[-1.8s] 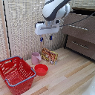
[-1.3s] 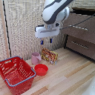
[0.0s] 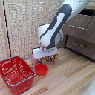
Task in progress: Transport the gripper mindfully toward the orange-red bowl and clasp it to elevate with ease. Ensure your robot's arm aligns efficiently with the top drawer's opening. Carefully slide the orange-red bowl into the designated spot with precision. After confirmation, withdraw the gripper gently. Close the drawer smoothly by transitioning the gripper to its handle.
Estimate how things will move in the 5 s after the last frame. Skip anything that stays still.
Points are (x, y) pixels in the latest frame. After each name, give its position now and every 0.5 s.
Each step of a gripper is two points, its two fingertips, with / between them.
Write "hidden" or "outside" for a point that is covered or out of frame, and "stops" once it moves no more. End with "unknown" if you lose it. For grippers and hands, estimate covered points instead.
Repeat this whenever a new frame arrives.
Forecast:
orange-red bowl: (41, 70) (41, 70) (41, 70) (41, 70) (41, 68) (42, 65) (42, 62) (42, 51) (42, 40) (42, 29) (43, 18)
gripper: (51, 60)/(43, 62) (51, 65)/(43, 67) (50, 68)/(42, 70) (49, 68)/(43, 70) (46, 69)/(45, 69) (47, 66)/(47, 66) (48, 59)/(48, 60) (49, 49)/(48, 50) (48, 39)/(47, 39) (46, 30)/(46, 30) (49, 19)/(49, 19)

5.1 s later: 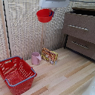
orange-red bowl: (45, 16) (54, 8) (59, 2) hidden (73, 0) (80, 0) (84, 4) hidden hidden hidden hidden
gripper: (51, 17)/(50, 17) (60, 10)/(60, 10) (66, 1)/(66, 1) outside outside outside (93, 3)/(93, 3) (94, 6)/(93, 6) (94, 8)/(92, 8) outside/(86, 8) outside/(84, 5)

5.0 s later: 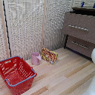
gripper: outside/(84, 5) outside/(84, 0) outside outside outside outside/(76, 7) (82, 5)/(72, 14) (76, 13)/(68, 21) (71, 19)/(64, 27) (74, 20)/(67, 28) (75, 23)/(68, 30)

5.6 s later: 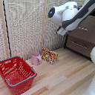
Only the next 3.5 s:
brown drawer with silver handle: (80, 26) (81, 26) (82, 25) (83, 24) (85, 23) (86, 23) (88, 22) (88, 22)
gripper: (76, 23)/(70, 31) (77, 24)/(71, 32) (77, 26)/(74, 31) (78, 25)/(77, 26) (82, 22)/(81, 23) (83, 22)/(83, 24) (87, 22)/(86, 24) (86, 22)/(85, 24)

